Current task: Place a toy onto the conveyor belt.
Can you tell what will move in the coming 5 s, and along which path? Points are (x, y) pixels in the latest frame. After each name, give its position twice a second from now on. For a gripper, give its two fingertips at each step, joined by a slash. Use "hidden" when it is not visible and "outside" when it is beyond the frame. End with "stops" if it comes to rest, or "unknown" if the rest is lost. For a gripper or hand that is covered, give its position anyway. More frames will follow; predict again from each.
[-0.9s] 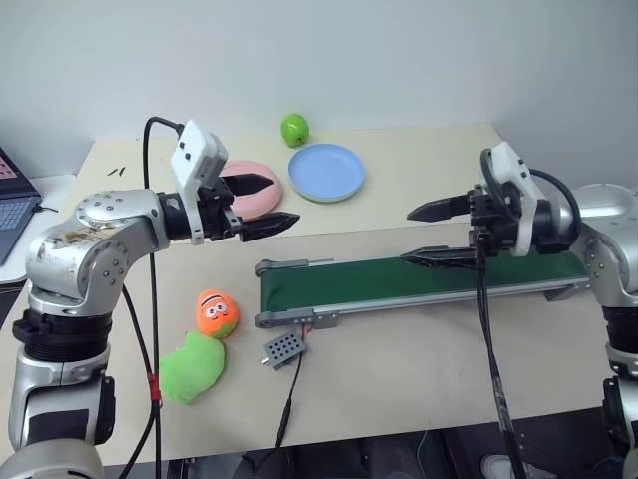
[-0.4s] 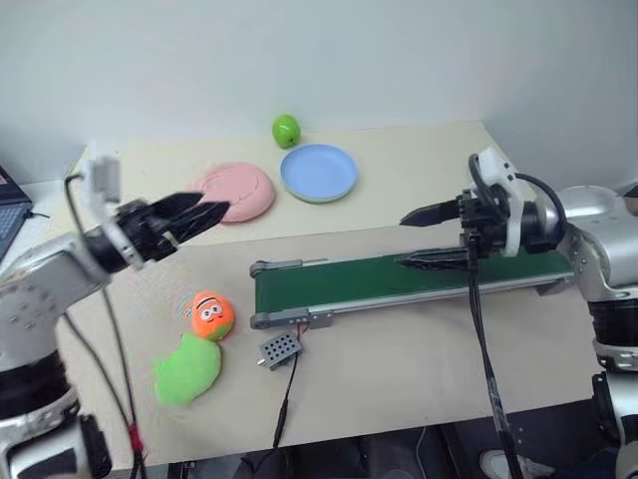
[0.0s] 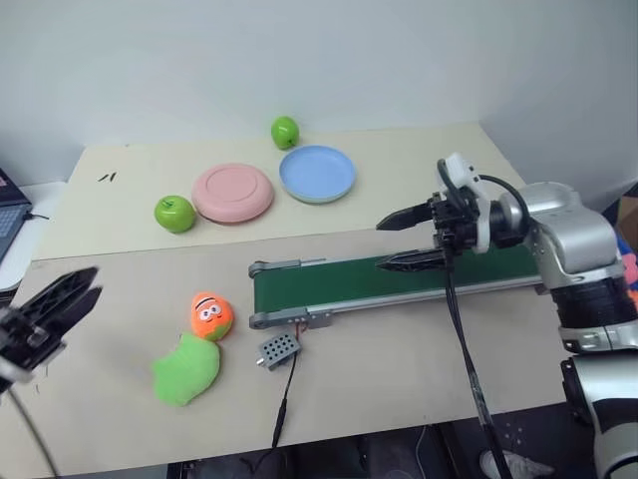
green plush toy: (190, 366) (190, 366) (191, 367) (194, 370) (177, 277) (252, 218) (264, 248) (271, 266) (283, 276) (327, 279) (383, 275)
left gripper: (98, 267)/(102, 287) (105, 368)/(117, 395) (161, 365)/(164, 390) (182, 371)/(180, 379) (167, 282)/(165, 288) (244, 223)/(239, 222) (252, 247)/(252, 257) (261, 262)/(259, 279) (276, 269)/(270, 291) (241, 210)/(270, 243) (251, 204)/(282, 235)
right gripper: (376, 228)/(375, 264) (372, 231)/(372, 267) (384, 229)/(386, 266) (392, 229)/(390, 266) (382, 225)/(381, 262) (380, 226)/(380, 265) (383, 227)/(384, 265) (390, 227)/(389, 265) (399, 227)/(395, 264) (400, 227)/(396, 264) (398, 221)/(393, 259)

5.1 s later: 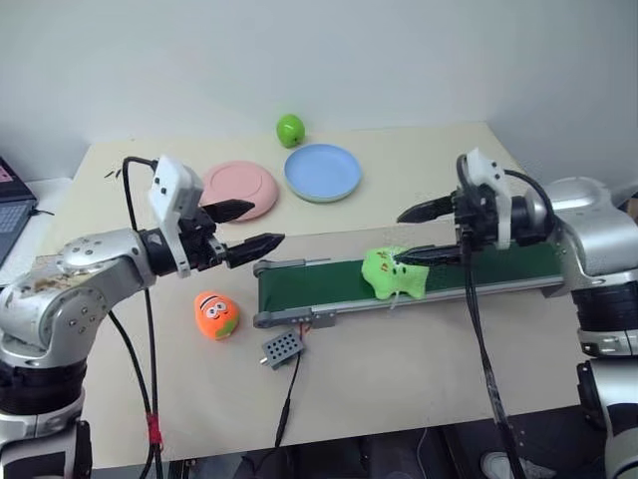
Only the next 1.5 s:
green plush toy: (395, 273) (447, 269) (499, 264) (550, 259)
left gripper: (255, 206)/(285, 237) (257, 196)/(287, 227) (258, 186)/(288, 218) (260, 180)/(290, 212)

